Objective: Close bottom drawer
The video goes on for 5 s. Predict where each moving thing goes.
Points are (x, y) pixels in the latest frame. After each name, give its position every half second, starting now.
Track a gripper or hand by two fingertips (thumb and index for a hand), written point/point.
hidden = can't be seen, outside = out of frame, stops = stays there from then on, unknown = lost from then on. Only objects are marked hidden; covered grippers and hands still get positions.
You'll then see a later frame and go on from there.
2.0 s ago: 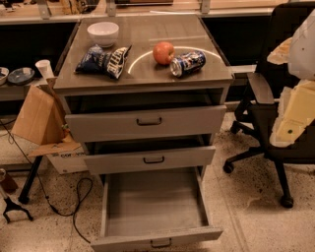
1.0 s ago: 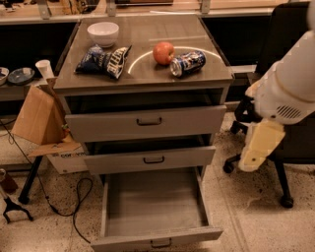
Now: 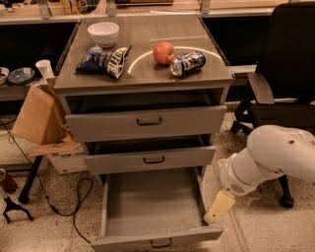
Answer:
robot gripper with yellow fingers: (208, 220)/(219, 162) (206, 219)/(217, 163) (202, 223)/(214, 178) (200, 233)/(212, 199) (198, 248)/(211, 218) (195, 250)/(210, 229) (193, 250)/(209, 241) (189, 250)/(203, 245) (187, 250)/(194, 245) (187, 247)/(193, 241) (185, 241)/(191, 236)

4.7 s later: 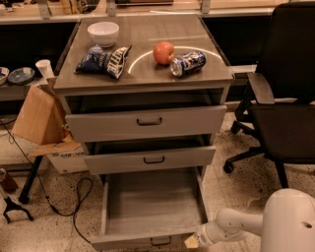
gray drawer with black handle: (156, 208) (155, 205) (154, 202) (154, 199) (153, 195) (153, 190) (152, 187) (152, 186) stops
robot gripper with yellow fingers: (187, 245)/(193, 239) (184, 240)/(190, 234) (181, 234)/(188, 229) (179, 230)/(186, 223) (177, 231)/(185, 216) (175, 231)/(184, 209) (174, 228)/(183, 205) (174, 224)/(182, 203) (175, 217)/(182, 202) (176, 208)/(182, 200) (174, 207)/(181, 195)
human hand: outside outside outside outside outside outside outside outside outside (2, 247)/(23, 246) (2, 239)/(23, 238)

